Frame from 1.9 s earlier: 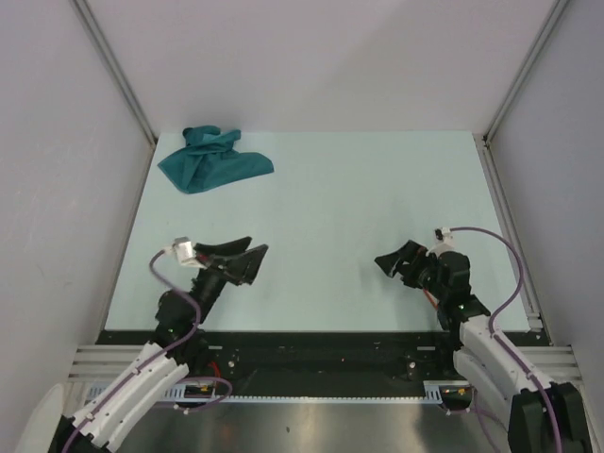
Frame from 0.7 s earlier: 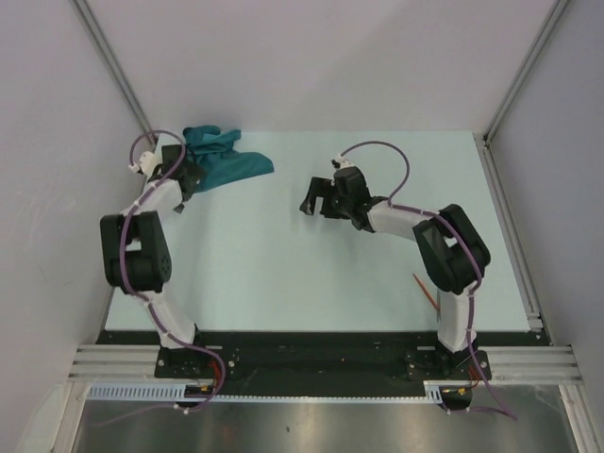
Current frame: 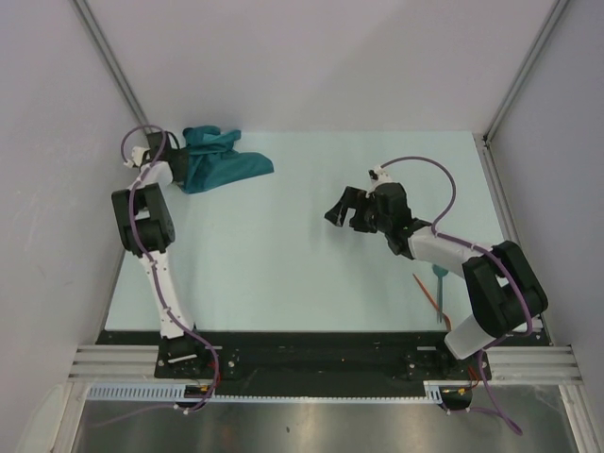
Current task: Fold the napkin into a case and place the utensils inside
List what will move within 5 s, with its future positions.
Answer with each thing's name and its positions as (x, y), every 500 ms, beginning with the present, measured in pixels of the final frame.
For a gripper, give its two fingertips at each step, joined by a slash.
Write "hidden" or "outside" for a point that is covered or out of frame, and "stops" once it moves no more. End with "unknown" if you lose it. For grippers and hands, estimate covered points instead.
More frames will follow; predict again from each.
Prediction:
teal cloth napkin: (211, 162) (234, 181) (274, 224) (293, 243) (293, 244) (297, 241) (316, 220) (315, 267) (308, 267) (299, 246) (295, 240)
robot's left gripper: (185, 176)/(188, 160) (215, 187)/(215, 187) (293, 256)/(293, 256) (258, 270)/(283, 261) (256, 277)/(281, 268) (279, 273)/(279, 273) (269, 200)/(269, 200) (197, 206)/(197, 206) (232, 170)/(232, 170) (228, 174)/(244, 160) (240, 203)/(253, 192)
robot's right gripper: (327, 215)/(350, 219) (331, 218)/(354, 223) (340, 225)/(365, 226) (332, 203)/(356, 204) (330, 196)/(351, 193) (342, 199)/(342, 199) (389, 171)/(389, 171) (439, 231)/(439, 231) (402, 169)/(402, 169) (371, 150)/(384, 154) (355, 214)/(372, 217)

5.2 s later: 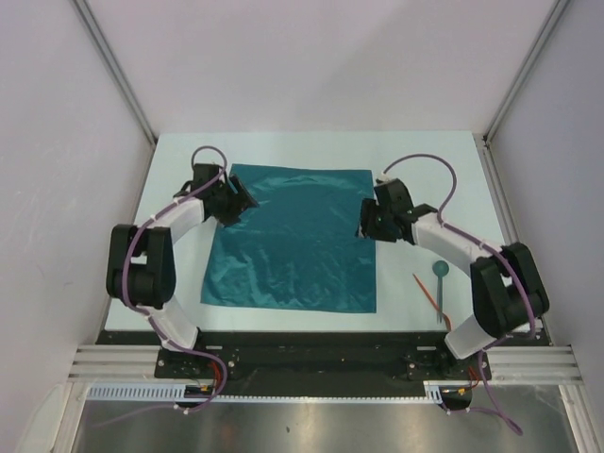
teal cloth napkin: (295, 240) (295, 240) (295, 240) (295, 238) (295, 237) (296, 236) (297, 236) (300, 239) (300, 241) (300, 240) (308, 225)
robot's left gripper: (241, 219)/(258, 206) (204, 275)/(226, 257) (188, 286)/(210, 264) (189, 304)/(209, 280) (192, 306)/(202, 293) (202, 301)/(204, 298) (209, 274)/(209, 274) (214, 275)/(214, 275) (217, 281)/(217, 281) (218, 281)/(218, 281) (223, 238)/(223, 238)
robot's right gripper: (359, 235)/(375, 237) (370, 297)/(381, 299) (371, 305)/(378, 308) (372, 305)/(372, 305) (373, 289)/(373, 289) (377, 290)/(377, 290) (382, 278)/(382, 278) (383, 308)/(383, 308) (369, 312)/(380, 316) (374, 311)/(374, 311) (384, 264)/(384, 264)

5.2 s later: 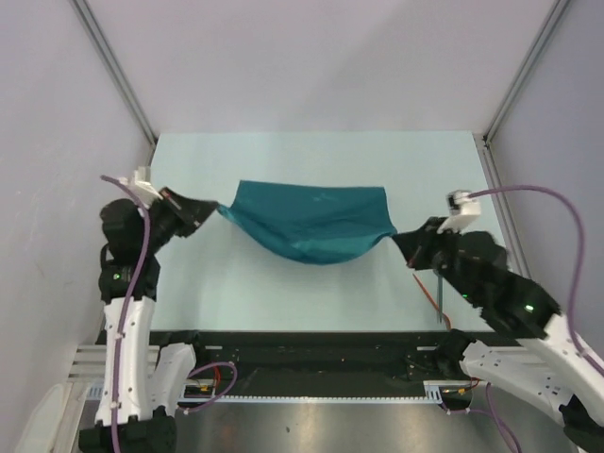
teal cloth napkin: (311, 220) (310, 241) (286, 256) (302, 250) (300, 240) (298, 247) (297, 254) (295, 259) stops
robot's left gripper: (216, 202)/(216, 202) (190, 154)/(190, 154) (214, 145)/(214, 145) (236, 165)/(236, 165) (229, 186)/(229, 186) (215, 255)/(215, 255) (206, 263)/(206, 263) (205, 266)/(205, 266) (203, 267)/(203, 267) (202, 279)/(202, 279) (202, 287)/(202, 287)
robot's right gripper: (396, 235)/(396, 235) (452, 221)/(452, 221) (411, 169)/(411, 169) (385, 180)/(385, 180) (379, 194)/(379, 194) (378, 265)/(378, 265) (378, 284)/(378, 284) (376, 301)/(376, 301) (372, 303)/(372, 303) stops

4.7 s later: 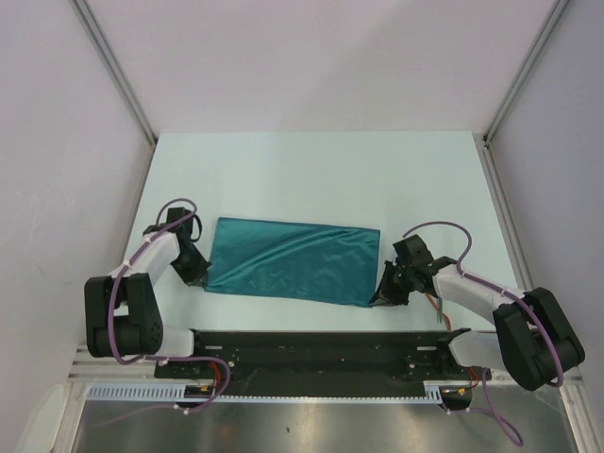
robot's left gripper: (204, 285)/(204, 285) (202, 287)/(202, 287) (204, 287)/(204, 287) (198, 289)/(212, 278) (227, 225)/(231, 221) (235, 217)/(236, 216) (232, 208)/(234, 205) (224, 208)/(228, 204) (211, 196)/(225, 186) (255, 242)/(268, 239) (263, 246)/(275, 245)
robot's right gripper: (371, 303)/(371, 303) (369, 303)/(369, 303) (369, 303)/(369, 303) (372, 295)/(379, 298) (376, 236)/(384, 239) (374, 234)/(376, 235) (357, 215)/(362, 217) (368, 219)/(373, 221) (376, 222)/(392, 228) (371, 276)/(384, 280) (361, 269)/(376, 271)

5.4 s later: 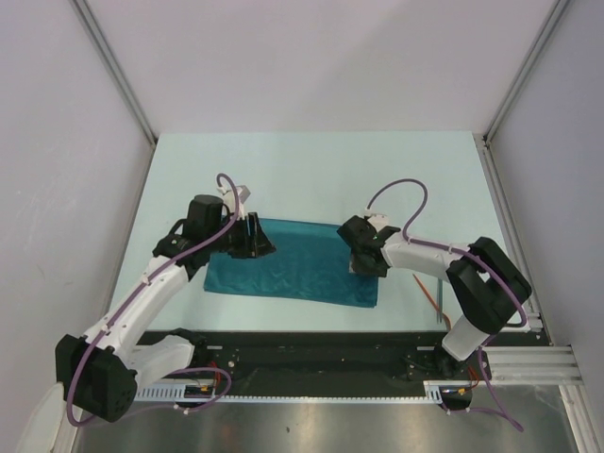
teal cloth napkin: (293, 261) (292, 261) (291, 261) (290, 260) (307, 262) (324, 263) (315, 262) (298, 260) stops
robot's left gripper: (263, 248)/(275, 248) (264, 249)/(276, 249) (263, 250)/(276, 250) (264, 252)/(276, 252) (260, 251)/(272, 251) (262, 253)/(272, 250) (245, 248)/(256, 243) (244, 253)/(255, 247) (245, 256)/(255, 249) stops
robot's right gripper: (358, 271)/(374, 273) (359, 257)/(385, 261) (356, 267)/(380, 270) (355, 262)/(365, 264) (366, 264)/(366, 264) (403, 262)/(403, 262) (337, 251)/(337, 251) (296, 244)/(296, 244) (289, 247)/(289, 247) (275, 246)/(289, 245) (288, 233)/(307, 233)

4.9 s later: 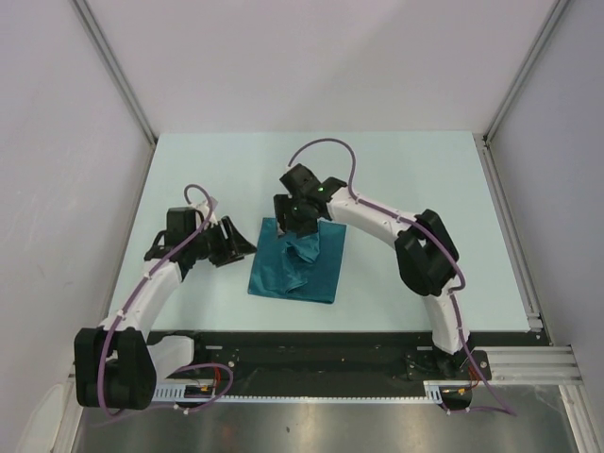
robot's left gripper: (244, 255)/(256, 249) (273, 268)/(290, 266) (281, 277)/(300, 282) (277, 280)/(296, 286) (277, 285)/(285, 287) (256, 288)/(278, 285) (267, 273)/(289, 268) (275, 273)/(297, 273) (267, 276)/(284, 276) (247, 275)/(265, 272) (227, 252)/(245, 242)
robot's right gripper: (278, 237)/(296, 236) (320, 252)/(337, 254) (316, 247)/(329, 249) (312, 252)/(325, 256) (305, 250)/(315, 253) (281, 222)/(290, 226) (282, 209)/(297, 215) (307, 226)/(324, 230) (309, 245)/(325, 248) (308, 257)/(324, 259) (318, 291)/(337, 294)

